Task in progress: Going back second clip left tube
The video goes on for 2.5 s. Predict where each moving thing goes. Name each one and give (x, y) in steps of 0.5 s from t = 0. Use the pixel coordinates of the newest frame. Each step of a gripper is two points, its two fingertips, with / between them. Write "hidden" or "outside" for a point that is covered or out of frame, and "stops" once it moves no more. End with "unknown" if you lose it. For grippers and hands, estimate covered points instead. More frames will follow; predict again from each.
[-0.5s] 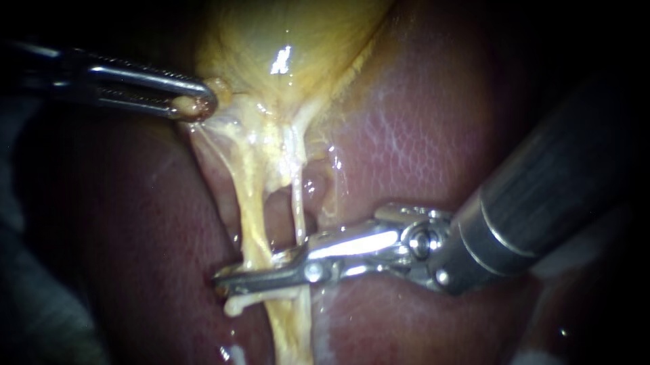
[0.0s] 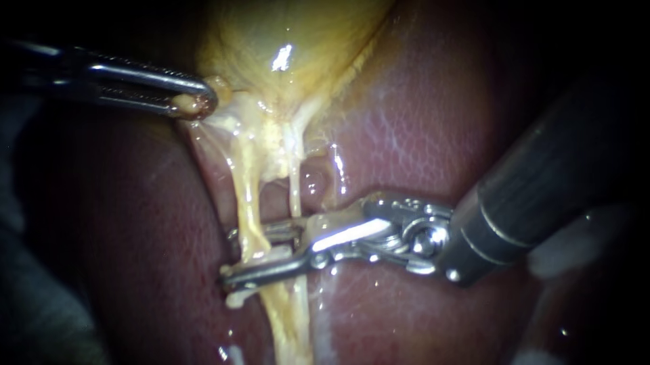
white surgical clip: (259, 261) (269, 260) (257, 258) (257, 258) (262, 260) (280, 267)
white surgical clip: (260, 291) (270, 289) (259, 280) (260, 280) (265, 281) (282, 287)
yellow gallbladder: (287, 58) (287, 58) (287, 58) (287, 58) (294, 61) (306, 67)
thick yellowish tube: (255, 241) (261, 240) (257, 240) (257, 240) (263, 243) (282, 250)
left gripper: (215, 96)/(209, 111) (213, 96)/(207, 111) (212, 97)/(206, 112) (212, 97)/(206, 112) (221, 102)/(215, 117) (254, 121)/(247, 134)
right gripper: (231, 238)/(222, 282) (270, 225)/(264, 283) (277, 218)/(277, 278) (352, 182)/(354, 254) (383, 176)/(384, 249) (386, 177)/(386, 250)

